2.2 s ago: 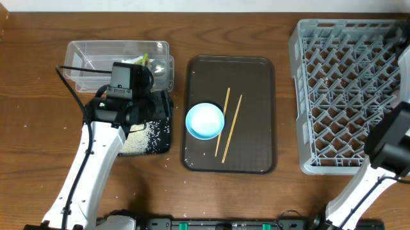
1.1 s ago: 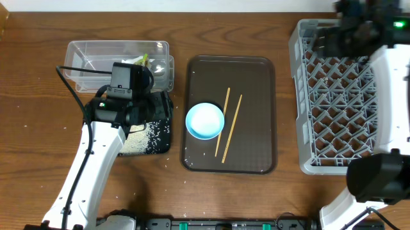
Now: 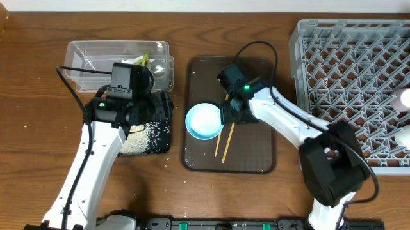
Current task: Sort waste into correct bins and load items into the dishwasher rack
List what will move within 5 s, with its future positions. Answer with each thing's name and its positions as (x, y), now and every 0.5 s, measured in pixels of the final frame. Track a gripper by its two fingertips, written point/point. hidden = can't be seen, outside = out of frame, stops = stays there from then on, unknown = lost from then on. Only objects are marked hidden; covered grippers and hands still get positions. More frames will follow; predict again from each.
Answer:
wooden chopstick A: (232, 129) (240, 130) (252, 118) (282, 102) (318, 93) hidden hidden hidden hidden hidden hidden
wooden chopstick B: (222, 122) (222, 122) (222, 122) (222, 122) (222, 122) (222, 122) (222, 122) (227, 122) (252, 116) (291, 89) (324, 100)
robot's right gripper: (227, 119)/(246, 118) (237, 123)/(244, 123) (248, 117)/(248, 117) (298, 74)/(298, 74) (315, 86)/(320, 86) (300, 65)/(316, 65) (229, 88)/(245, 87) (225, 107)/(235, 107) (250, 102)/(250, 102) (303, 53)/(303, 53) (324, 75)/(324, 75)

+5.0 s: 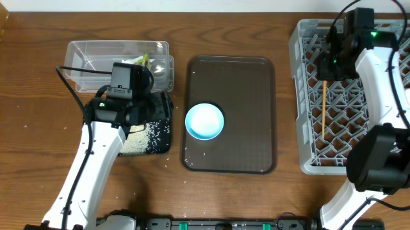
wooden chopstick B: (324, 100) (314, 111) stops
light blue bowl: (204, 121) (204, 121) (204, 121) (212, 117) (267, 74) (359, 22) (398, 36) (386, 50) hidden (363, 61) hidden
robot's left gripper: (152, 110)/(171, 105) (152, 110)/(171, 105) (152, 110)/(171, 105) (152, 110)/(171, 105) (152, 110)/(171, 105) (152, 110)/(171, 105) (152, 110)/(171, 105) (152, 110)/(171, 105) (151, 110)/(171, 105) (143, 107)/(169, 102) (132, 138)/(160, 132)
robot's right gripper: (324, 75)/(324, 75) (312, 72)/(325, 72) (246, 86)/(257, 82) (222, 119)/(222, 119) (283, 57)/(283, 57) (401, 12)/(401, 12) outside (399, 48)/(400, 48) (355, 61)/(367, 61) (308, 52)/(339, 54) (313, 73)/(346, 78)

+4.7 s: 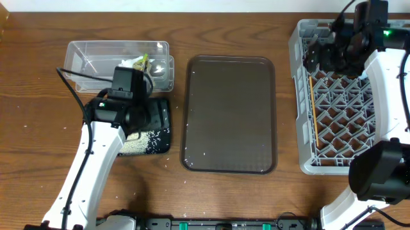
robot's left gripper: (138, 126)/(165, 121) (126, 135)/(156, 132) (113, 142)/(148, 141) (113, 142)/(148, 141) (113, 143)/(148, 141) (113, 143)/(149, 141) (113, 143)/(149, 141) (113, 143)/(149, 141) (113, 143)/(149, 141) (111, 143)/(144, 140) (112, 132)/(144, 129)
robot's right gripper: (305, 66)/(336, 70) (319, 76)/(354, 80) (314, 125)/(351, 128) (308, 154)/(343, 158) (308, 126)/(346, 124) (301, 131)/(337, 128) stops

